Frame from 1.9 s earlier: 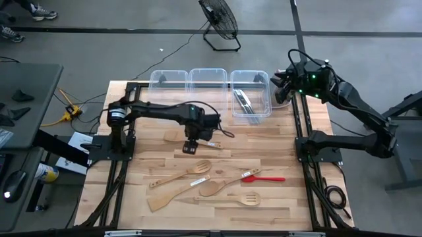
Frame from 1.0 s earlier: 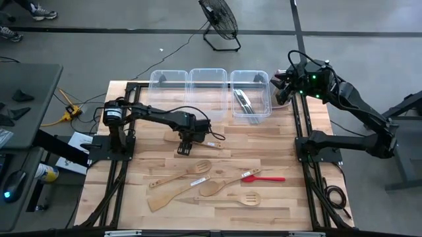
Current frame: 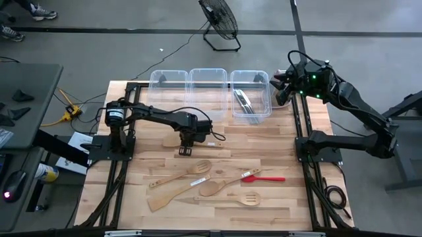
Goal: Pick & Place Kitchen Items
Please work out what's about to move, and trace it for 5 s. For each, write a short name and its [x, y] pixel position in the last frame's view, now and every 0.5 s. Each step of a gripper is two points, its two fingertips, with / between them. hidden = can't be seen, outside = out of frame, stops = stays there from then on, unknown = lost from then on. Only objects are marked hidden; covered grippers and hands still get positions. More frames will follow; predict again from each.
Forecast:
wooden spoon: [189, 143] [187, 144] [185, 140] [183, 138] [180, 126] [176, 115] [172, 100] [168, 85] [166, 82] [168, 86] [179, 90]
robot's left gripper: [189, 142]/[188, 144] [186, 143]/[185, 145] [185, 138]/[185, 140] [180, 137]/[180, 140] [179, 136]/[180, 139] [174, 115]/[175, 117] [168, 99]/[170, 101] [164, 82]/[167, 83] [163, 83]/[165, 84] [161, 87]/[162, 88] [162, 90]/[162, 90]

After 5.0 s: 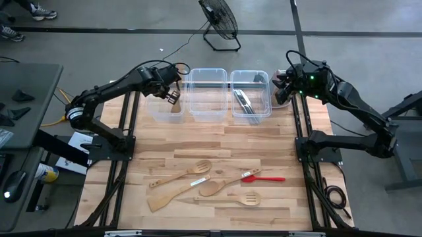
robot's left gripper: [162, 90]/[162, 90] [163, 88]/[163, 89] [169, 110]/[173, 115] [169, 139]/[171, 145] [170, 159]/[173, 165] [176, 167]/[177, 174] [181, 168]/[184, 177] [178, 171]/[181, 178] [179, 174]/[180, 176] [182, 174]/[183, 175] [189, 169]/[190, 171]
robot's right gripper: [273, 81]/[277, 77] [273, 81]/[277, 77] [273, 81]/[277, 77] [272, 84]/[276, 79] [274, 90]/[276, 85] [280, 90]/[284, 85] [285, 96]/[291, 89] [284, 97]/[290, 90] stops

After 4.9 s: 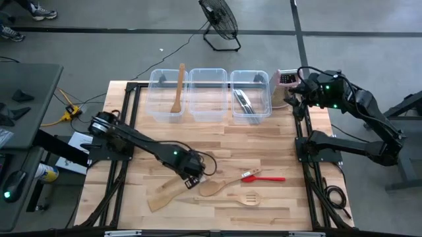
wooden fork: [184, 174] [199, 159] [214, 144] [223, 135] [219, 127] [197, 91] [174, 74] [169, 79] [171, 83] [171, 87] [171, 90]
robot's left gripper: [187, 170]/[188, 172] [201, 159]/[202, 161] [223, 146]/[223, 148] [225, 141]/[224, 143] [226, 136]/[225, 138] [197, 89]/[198, 90] [167, 70]/[169, 71] [166, 81]/[168, 81] [168, 85]/[170, 85] stops
robot's right gripper: [284, 99]/[288, 91] [282, 100]/[286, 91] [281, 99]/[284, 91] [280, 102]/[283, 93] [280, 103]/[283, 94] [280, 102]/[283, 93] [280, 95]/[285, 87] [278, 91]/[284, 84] stops

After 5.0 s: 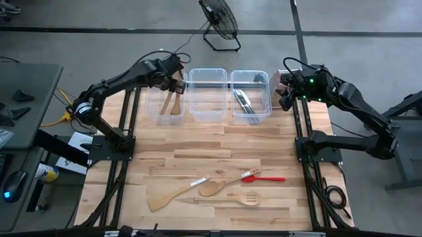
robot's left gripper: [167, 85]/[171, 86] [176, 93]/[180, 96] [180, 128]/[184, 132] [178, 156]/[180, 161] [181, 177]/[185, 185] [176, 187]/[179, 195] [174, 189]/[177, 197] [175, 188]/[178, 196] [176, 190]/[178, 197] stops
robot's right gripper: [276, 90]/[282, 84] [279, 97]/[284, 89] [288, 108]/[292, 100] [293, 113]/[296, 105] [293, 111]/[297, 103] [293, 110]/[297, 103] [293, 111]/[297, 103] stops

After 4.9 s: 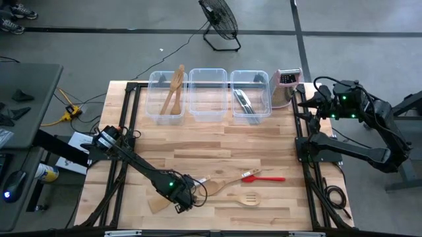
flat wooden spatula: [175, 194] [177, 194] [191, 179] [213, 138] [222, 116] [223, 108] [224, 100] [225, 96] [226, 92] [223, 84] [214, 83]
robot's left gripper: [177, 193]/[178, 196] [176, 192]/[177, 195] [193, 176]/[195, 179] [215, 138]/[217, 141] [223, 106]/[224, 109] [223, 99]/[224, 103] [224, 99]/[224, 102] [224, 98]/[225, 102] [222, 94]/[224, 101] [190, 80]/[195, 87] [166, 71]/[172, 77]
robot's right gripper: [293, 114]/[296, 105] [293, 114]/[296, 105] [290, 119]/[290, 110] [275, 114]/[273, 105] [250, 104]/[249, 95] [230, 97]/[229, 88] [221, 96]/[220, 86] [222, 90]/[221, 87] [222, 89]/[222, 85] [223, 76]/[223, 73] [211, 72]/[213, 71]

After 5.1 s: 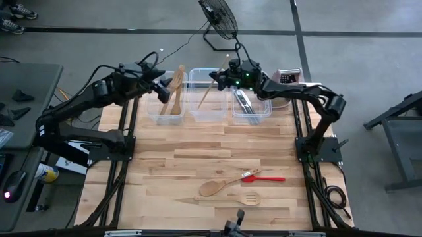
flat wooden spatula: [212, 83] [212, 84] [213, 87] [215, 96] [217, 102] stops
robot's left gripper: [165, 72]/[172, 78] [163, 74]/[170, 80] [163, 74]/[170, 80] [164, 75]/[170, 81] [164, 75]/[171, 81] [170, 82]/[175, 89] [190, 107]/[193, 114] [210, 132]/[213, 139] [223, 151]/[225, 159] [214, 139]/[218, 146] [200, 127]/[204, 134]
robot's right gripper: [211, 73]/[212, 72] [210, 74]/[211, 73] [208, 78]/[210, 76] [212, 76]/[215, 73] [228, 78]/[230, 73] [249, 107]/[251, 99] [265, 136]/[263, 126] [270, 142]/[268, 134] [284, 136]/[283, 127] [277, 154]/[274, 144] [261, 167]/[257, 158]

